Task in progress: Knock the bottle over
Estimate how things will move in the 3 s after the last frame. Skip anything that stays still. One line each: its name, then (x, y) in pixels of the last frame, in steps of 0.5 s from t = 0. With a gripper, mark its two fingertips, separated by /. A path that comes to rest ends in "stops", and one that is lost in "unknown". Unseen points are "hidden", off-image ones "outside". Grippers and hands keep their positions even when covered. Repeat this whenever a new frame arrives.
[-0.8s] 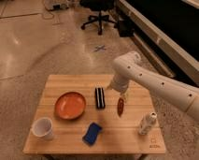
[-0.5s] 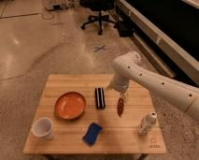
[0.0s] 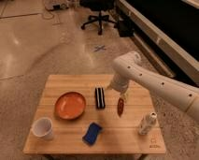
robot's right gripper: (122, 101)/(103, 91) (122, 101)/(103, 91) (122, 101)/(103, 91) (125, 102)/(106, 91) (135, 105)/(116, 92) (143, 109)/(125, 95) (151, 116)/(132, 100)

